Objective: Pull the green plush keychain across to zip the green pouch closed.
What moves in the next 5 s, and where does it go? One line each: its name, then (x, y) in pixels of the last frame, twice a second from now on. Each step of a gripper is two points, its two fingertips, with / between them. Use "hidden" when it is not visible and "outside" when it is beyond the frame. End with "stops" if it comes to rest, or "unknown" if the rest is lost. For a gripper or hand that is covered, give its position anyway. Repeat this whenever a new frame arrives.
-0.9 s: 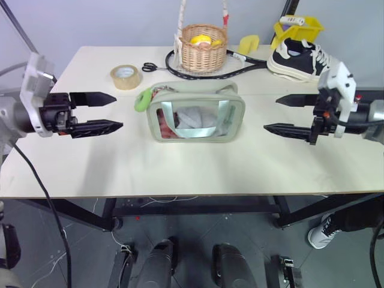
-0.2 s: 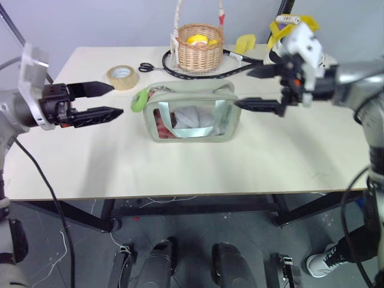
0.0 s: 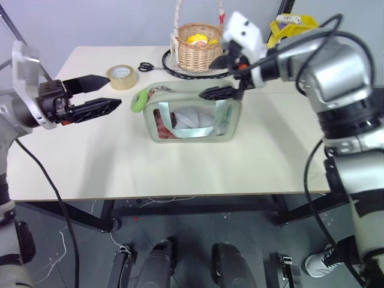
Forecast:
green pouch: (192, 112) (192, 114) (205, 122) (210, 132) (214, 136) (217, 136) (218, 136) (217, 136) (216, 136) (218, 136) (223, 135)
green plush keychain: (140, 100) (139, 99) (149, 96) (153, 117) (158, 125) (162, 123) (164, 120) (193, 111) (197, 110) (199, 111) (202, 111)
left gripper: (110, 80)/(122, 101) (113, 80)/(125, 103) (116, 85)/(127, 108) (121, 87)/(131, 110) (127, 96)/(136, 119) (145, 114)/(153, 137) (162, 119)/(165, 128) (192, 108)/(196, 120) (170, 101)/(176, 120) (172, 127)/(175, 131) (176, 128)/(179, 132)
right gripper: (209, 67)/(198, 95) (195, 90)/(189, 109) (211, 93)/(205, 107) (219, 105)/(216, 125) (240, 120)/(237, 138) (251, 125)/(245, 135) (252, 125)/(246, 133) (252, 124)/(246, 132) (251, 124)/(245, 133) (253, 124)/(246, 132) (209, 108)/(203, 119)

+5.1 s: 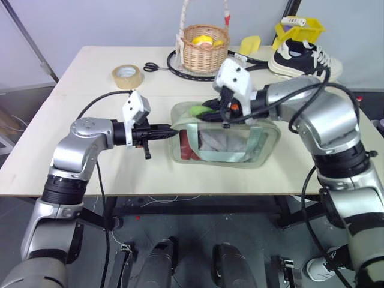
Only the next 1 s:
green pouch: (224, 135) (223, 131) (214, 139)
green plush keychain: (203, 111) (312, 106) (269, 158)
left gripper: (176, 128)/(179, 132) (172, 125)/(175, 129) (164, 125)/(167, 129)
right gripper: (200, 105)/(195, 116) (308, 105)/(307, 112) (264, 152)/(261, 159)

